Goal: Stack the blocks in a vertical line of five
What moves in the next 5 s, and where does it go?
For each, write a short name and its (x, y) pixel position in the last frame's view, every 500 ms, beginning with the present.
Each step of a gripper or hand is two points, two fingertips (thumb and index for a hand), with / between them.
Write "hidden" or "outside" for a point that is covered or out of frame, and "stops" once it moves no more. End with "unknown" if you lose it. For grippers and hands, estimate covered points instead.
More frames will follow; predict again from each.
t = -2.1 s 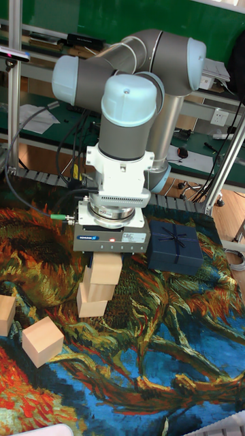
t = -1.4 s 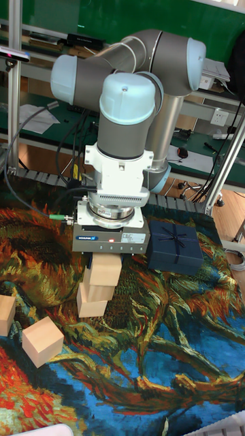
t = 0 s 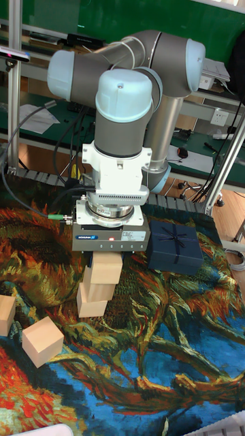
robot gripper: (90, 267)/(121, 267) (90, 267)/(121, 267) (90, 267)/(121, 267) (90, 266)/(121, 267) (90, 266)/(121, 267) (90, 266)/(123, 267) (89, 266)/(125, 266) (88, 266)/(127, 266) (94, 265)/(120, 264) (101, 262)/(110, 262) (98, 259)/(114, 259)
human hand: outside outside outside outside (111, 275)/(96, 247) (110, 275)/(95, 248) (109, 276)/(94, 248) (108, 276)/(93, 249) (105, 282)/(92, 251) (103, 289)/(90, 253) outside

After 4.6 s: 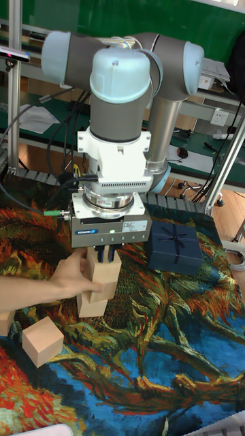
robot gripper: (101, 262)/(110, 262) (97, 259)/(114, 258) (92, 255)/(119, 253) (99, 252)/(120, 251) (109, 249)/(120, 249) (118, 247)/(123, 247) (128, 244)/(132, 244) (132, 247)/(136, 248) (133, 256)/(137, 256) (134, 264)/(137, 264) (128, 264)/(132, 265)

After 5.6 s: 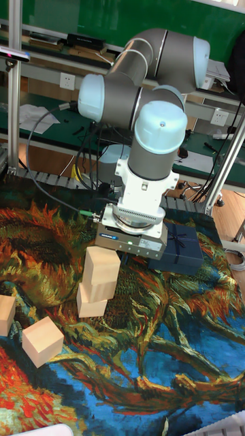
robot gripper: (122, 264)/(126, 265) (119, 255)/(123, 256) (117, 246)/(121, 247) (114, 237)/(118, 238) (80, 244)/(85, 244) (69, 244)/(74, 244) (58, 244)/(63, 244) (50, 243)/(55, 244) (43, 242)/(48, 242) (34, 248)/(39, 248) (24, 255)/(29, 256)

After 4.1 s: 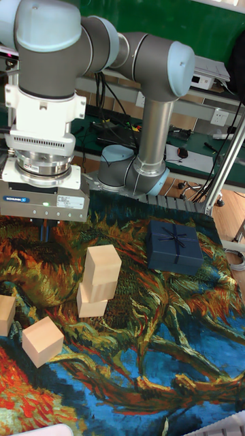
robot gripper: (42, 241)/(47, 242) (32, 249)/(37, 250) (22, 257)/(27, 257) (12, 271)/(17, 272) (2, 296)/(8, 296) (4, 303)/(10, 303) (11, 311)/(24, 308) (20, 320)/(41, 312) (28, 329)/(57, 317) (26, 335)/(60, 319) (24, 342)/(63, 321)

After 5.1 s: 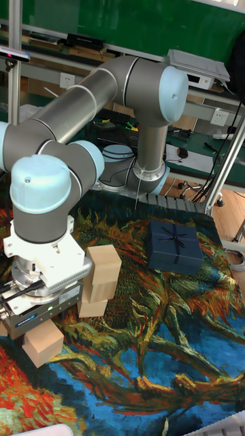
light wooden block: (42, 341) (42, 341) (42, 341) (42, 342) (42, 343) (42, 343) (42, 343) (42, 343) (41, 343) (41, 341) (42, 335)
robot gripper: (23, 343)/(64, 321) (24, 347)/(64, 325) (25, 351)/(64, 329) (27, 353)/(62, 333) (29, 354)/(60, 336) (29, 354)/(59, 336) (29, 355)/(59, 336) (28, 355)/(57, 337) (28, 353)/(57, 336) (28, 352)/(57, 335) (28, 345)/(58, 330)

